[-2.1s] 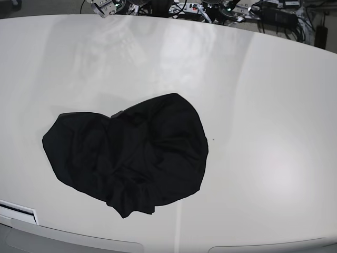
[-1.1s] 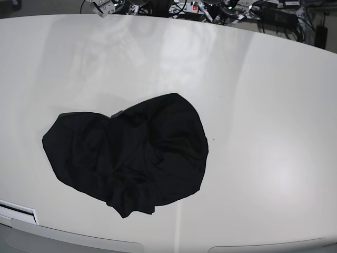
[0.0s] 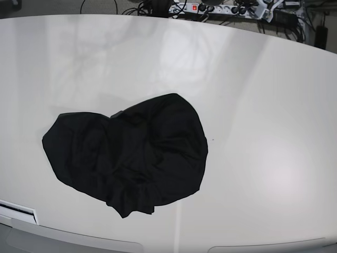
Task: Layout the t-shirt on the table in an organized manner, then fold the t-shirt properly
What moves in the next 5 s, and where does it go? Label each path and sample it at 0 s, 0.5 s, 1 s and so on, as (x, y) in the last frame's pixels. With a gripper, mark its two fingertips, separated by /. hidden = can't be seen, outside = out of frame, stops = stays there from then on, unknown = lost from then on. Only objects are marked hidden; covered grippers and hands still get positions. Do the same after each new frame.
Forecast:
black t-shirt: (133, 155) (133, 155) (133, 155) (130, 156) (125, 156) (123, 155) (134, 155) (156, 155) (155, 155) (156, 147) (161, 130)
robot's left gripper: outside (254, 55)/(254, 54) (228, 88)/(228, 88) (205, 130)/(204, 130) (185, 136)/(170, 134) (170, 134)/(169, 134) (225, 160)/(224, 160) (250, 161)/(249, 160) (248, 142)/(247, 141) (245, 144)/(244, 144) (222, 174)/(221, 174)
robot's right gripper: outside (101, 44)/(100, 45) (102, 76)/(101, 76) (103, 66)/(102, 66) (104, 64)/(103, 65) (104, 64)/(103, 65) (102, 66)/(101, 67) (123, 98)/(103, 110) (116, 112)/(99, 122) (111, 109)/(110, 110) (177, 60)/(175, 62)

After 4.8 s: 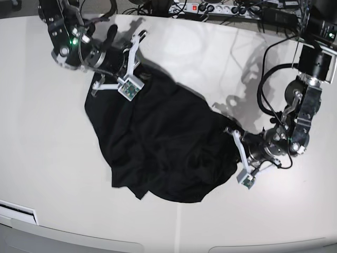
black t-shirt: (158, 135) (164, 122) (167, 115) (167, 112) (167, 110) (167, 109) (168, 109) (160, 119) (137, 126) (122, 123) (123, 123)
robot's left gripper: (237, 158)/(236, 157) (186, 195)/(185, 194) (231, 224)/(211, 210) (215, 177)/(215, 176) (182, 107)/(182, 106) (168, 70)/(168, 69) (176, 55)/(176, 55) (203, 64)/(202, 64) (249, 105)/(249, 105) (259, 138)/(259, 138) (201, 75)/(201, 75)
robot's right gripper: (150, 78)/(148, 80) (209, 61)/(207, 63) (211, 60)/(191, 82) (144, 106)/(121, 122) (132, 129)/(110, 144) (128, 153)/(111, 162) (137, 146)/(129, 150) (113, 175)/(112, 175) (46, 164)/(45, 164) (37, 164)/(36, 164) (52, 163)/(51, 163)

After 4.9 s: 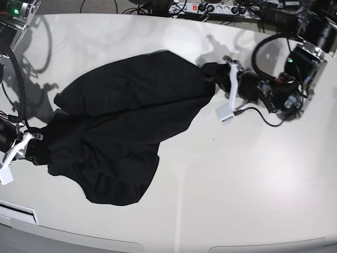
black t-shirt: (123, 123) (123, 123) (124, 123) (125, 123) (125, 126) (151, 136) (181, 154) (180, 138) (164, 102) (186, 122) (187, 129)
robot's left gripper: (213, 76)/(213, 76) (194, 78)/(194, 78) (204, 64)/(204, 64) (199, 66)/(184, 66) (190, 71)/(190, 71) (258, 146)/(257, 145) outside (292, 131)/(291, 131) (270, 44)/(270, 44) (277, 109)/(277, 109) (322, 202)/(322, 201)
robot's right gripper: (50, 162)/(49, 163) (50, 163)/(49, 164) (68, 157)/(67, 158) (66, 159)/(65, 160) (57, 161)/(56, 161) (37, 171)/(36, 171) (37, 176)/(36, 176) (53, 116)/(52, 117) (72, 46)/(71, 47) (64, 98)/(63, 99) (44, 152)/(43, 153)

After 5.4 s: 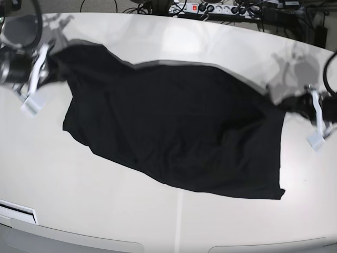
black t-shirt: (176, 124) (178, 113) (177, 106) (176, 104) (177, 104) (180, 106) (183, 107) (185, 107) (188, 105) (191, 104) (192, 103)
robot's left gripper: (289, 113)/(288, 112) (299, 84)/(299, 84) (303, 91)/(295, 82) (308, 115)/(297, 106) (301, 117)/(290, 107) (299, 116)/(287, 107) stops
robot's right gripper: (73, 82)/(72, 83) (67, 59)/(66, 60) (76, 52)/(65, 70) (85, 130)/(68, 144) (104, 151)/(90, 154) (117, 135)/(107, 135) (109, 160)/(108, 160) (134, 102)/(133, 104) (149, 66)/(134, 90) (133, 135)/(115, 147) (144, 129)/(131, 132)

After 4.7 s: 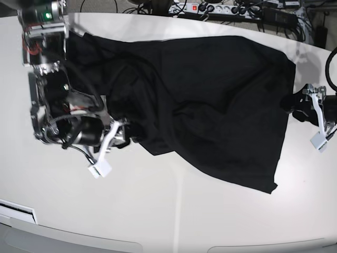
black t-shirt: (192, 103) (192, 103) (192, 103) (192, 103) (185, 105) (173, 109) (168, 116) stops
robot's right gripper: (145, 133)/(130, 141) (151, 124)/(142, 126) (132, 159)/(132, 159) (133, 131)/(121, 133) (141, 126)/(139, 127) (116, 187)/(115, 187) (88, 219)/(86, 220) (95, 220)/(94, 220) (85, 227)/(68, 229) (79, 158)/(66, 156) (100, 115)/(88, 114)

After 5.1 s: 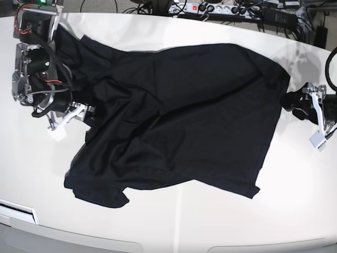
black t-shirt: (167, 118) (167, 118) (157, 118) (151, 118) (150, 118) (150, 118) (150, 118) (148, 113) (144, 106) stops
robot's left gripper: (298, 115)/(287, 105) (298, 114)/(287, 105) (299, 114)/(288, 104) (301, 115)/(289, 106) (311, 128)/(297, 123) (313, 125)/(298, 120) (315, 124)/(300, 119) (315, 124)/(300, 119) (315, 124)/(300, 119) (317, 120)/(302, 116) outside/(332, 89)
robot's right gripper: (106, 116)/(95, 115) (100, 118)/(98, 118) (51, 149)/(49, 149) (34, 141)/(21, 137) (45, 109)/(30, 107) (55, 77)/(41, 73) (53, 81)/(45, 73) (79, 68)/(78, 68) (56, 48)/(55, 48) (54, 36)/(51, 37) (56, 46)/(46, 47)

